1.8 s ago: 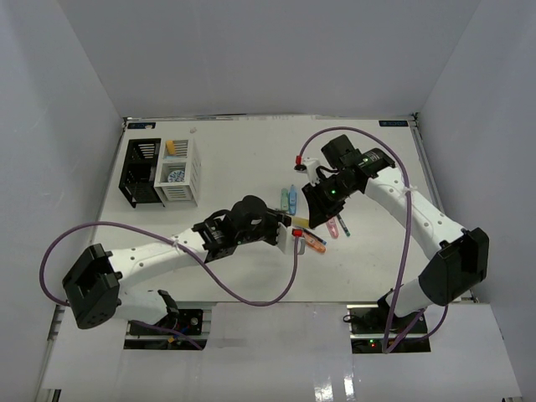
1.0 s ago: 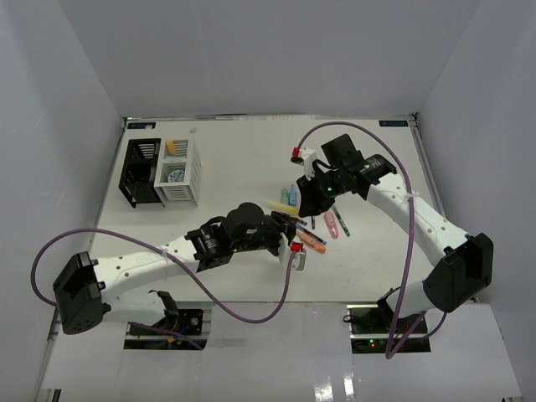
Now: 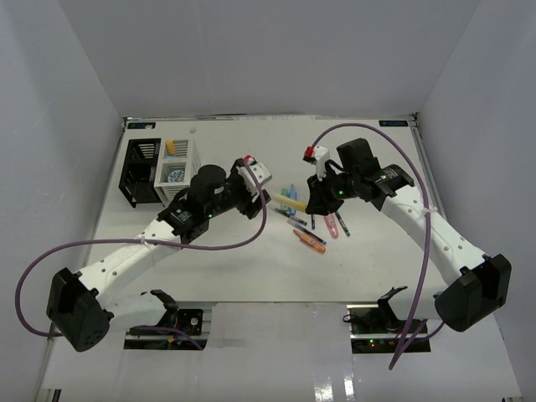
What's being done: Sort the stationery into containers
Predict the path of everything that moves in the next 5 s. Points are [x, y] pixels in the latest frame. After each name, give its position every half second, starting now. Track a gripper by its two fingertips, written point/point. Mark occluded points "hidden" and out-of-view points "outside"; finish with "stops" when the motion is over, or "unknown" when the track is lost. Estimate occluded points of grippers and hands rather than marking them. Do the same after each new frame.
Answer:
yellow highlighter: [290, 202] [289, 199] [288, 196] [287, 193] [290, 194] [295, 194] [298, 195] [300, 197] [302, 198] [301, 207] [299, 214]
robot's left gripper: [258, 179]/[272, 199] [253, 174]/[264, 192] [267, 180]/[269, 195] [271, 185]/[271, 192] [273, 187]/[272, 190] [283, 185]/[283, 189] [288, 186]/[288, 190] [291, 188]/[291, 192] [295, 191]/[295, 195] [298, 185]/[298, 188] [294, 200]/[294, 201]
robot's right gripper: [307, 210]/[310, 207] [310, 205]/[312, 202] [307, 204]/[309, 200] [305, 202]/[307, 198] [304, 200]/[306, 196] [307, 205]/[309, 201] [309, 206]/[311, 202] [310, 206]/[313, 203] [313, 208]/[315, 205] [310, 208]/[312, 206] [306, 199]/[306, 198]

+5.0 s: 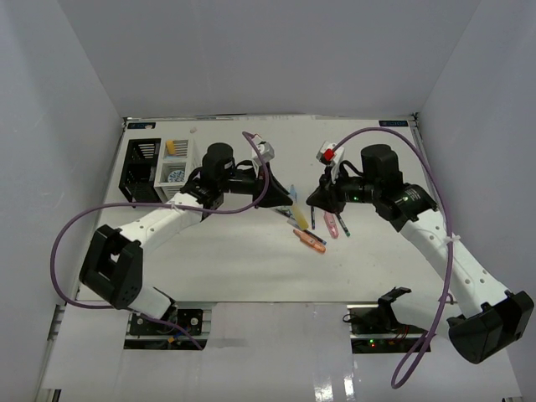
yellow highlighter: [299, 214] [292, 200] [285, 186] [280, 178] [280, 177] [281, 178] [285, 183] [288, 186] [291, 189] hidden hidden
robot's left gripper: [292, 199]/[292, 201] [271, 180]/[272, 182] [264, 171]/[264, 173] [264, 170]/[264, 172] [264, 170]/[264, 172] [262, 167]/[266, 179] [244, 151]/[262, 177] [278, 164]/[287, 195] [304, 182]/[304, 206] [304, 190]/[304, 198] [282, 189]/[285, 196]
robot's right gripper: [306, 201]/[307, 199] [301, 210]/[314, 189] [300, 189]/[310, 171] [296, 189]/[301, 168] [296, 184]/[297, 176] [297, 184]/[298, 181] [304, 190]/[305, 187] [306, 192]/[308, 191] [307, 194]/[309, 193] [307, 196]/[310, 194] [314, 181]/[333, 173]

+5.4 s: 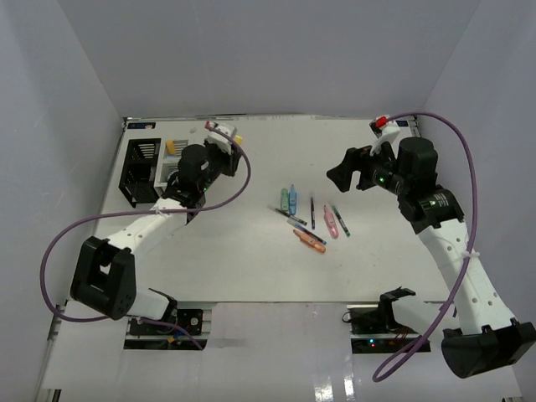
yellow highlighter: [235, 145] [171, 108] [168, 117] [170, 132] [175, 150] hidden [174, 151] stops
robot's left gripper: [234, 147]/[241, 150] [170, 102]/[177, 101] [165, 118]/[172, 116] [166, 125]/[176, 122] [160, 130]/[184, 125] [181, 131]/[207, 131] [225, 192]/[247, 185] [252, 203]/[273, 195] [259, 209]/[270, 200] [267, 213]/[275, 205] [269, 214]/[271, 211]
robot's right gripper: [328, 172]/[351, 164] [322, 185]/[343, 177] [322, 191]/[344, 183] [322, 194]/[343, 185] [324, 197]/[345, 188] [326, 206]/[349, 205] [330, 221]/[353, 224] [335, 227]/[360, 230] stops

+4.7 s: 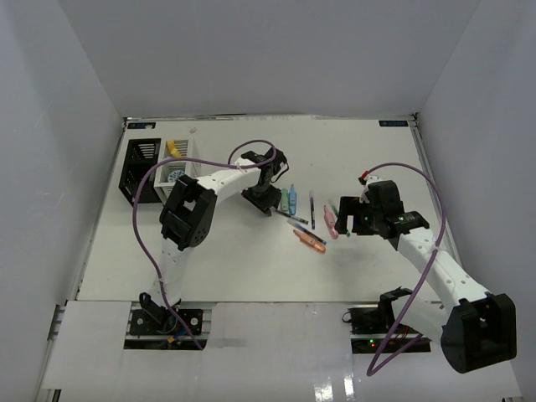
dark green pen: [290, 215] [281, 212] [265, 176] hidden hidden hidden hidden [140, 152] stops
dark purple pen: [312, 210] [312, 210] [312, 210] [312, 210] [312, 210] [312, 210] [312, 210] [312, 210] [313, 210] [314, 209] [301, 190]
robot's left gripper: [269, 215]/[275, 208] [265, 212]/[266, 210] [250, 162]/[252, 160] [147, 113]/[150, 112] [107, 118]/[109, 117] [115, 130]/[124, 124] [115, 136]/[139, 122] [194, 142]/[217, 134] [216, 174]/[236, 166] [221, 183]/[241, 174] [238, 180]/[255, 169]
robot's right gripper: [336, 226]/[361, 227] [335, 227]/[360, 227] [333, 228]/[357, 227] [331, 229]/[354, 228] [330, 230]/[352, 228] [330, 230]/[352, 228] [330, 224]/[349, 221] [317, 216]/[334, 214] [309, 219]/[326, 217] [313, 222]/[317, 221] [310, 209]/[311, 209]

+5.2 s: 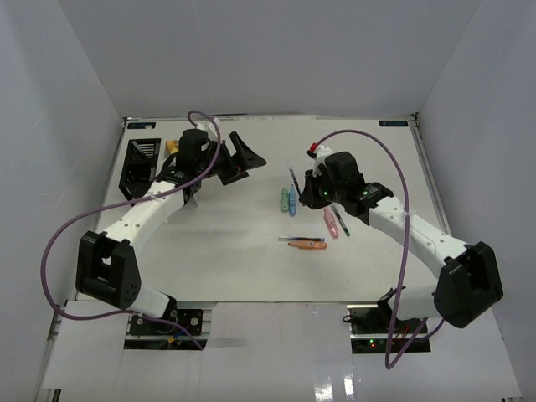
dark purple pen: [295, 180] [281, 179] [281, 180] [255, 168] [181, 146] hidden hidden [153, 144] hidden hidden hidden
robot's left gripper: [249, 173]/[265, 162] [275, 166]/[285, 160] [281, 166]/[282, 165] [252, 148]/[254, 148] [160, 129]/[162, 128] [117, 120]/[119, 118] [118, 128]/[123, 124] [120, 140]/[143, 125] [165, 160]/[192, 155] [172, 174]/[198, 170] [178, 175]/[205, 172]
robot's right gripper: [301, 198]/[302, 198] [288, 197]/[289, 197] [284, 198]/[292, 194] [304, 192]/[328, 185] [337, 204]/[363, 203] [340, 205]/[367, 203] [343, 205]/[370, 202] [337, 207]/[363, 206] [337, 216]/[364, 217] [340, 228]/[361, 230] [343, 228]/[359, 228]

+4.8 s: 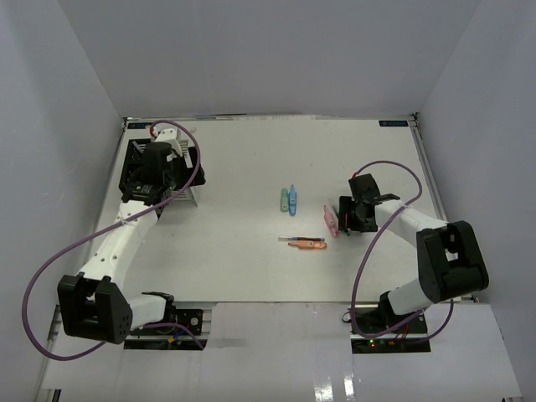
green pen with clear cap: [340, 219] [348, 213] [338, 189] [300, 175] [287, 177] [275, 179] hidden hidden hidden hidden hidden
robot's left gripper: [176, 175]/[202, 172] [186, 175]/[212, 171] [230, 169]/[249, 162] [277, 166]/[292, 162] [296, 169]/[297, 169] [281, 165]/[283, 165] [149, 120]/[152, 118] [119, 117]/[122, 115] [121, 125]/[124, 124] [118, 135]/[140, 123] [148, 137]/[173, 127]
robot's right gripper: [342, 229]/[362, 230] [348, 225]/[351, 225] [339, 207]/[340, 207] [303, 197]/[304, 197] [297, 198]/[298, 198] [290, 203]/[311, 192] [303, 209]/[324, 197] [308, 217]/[329, 203] [309, 220]/[330, 207] [314, 225]/[335, 212] [313, 230]/[328, 219]

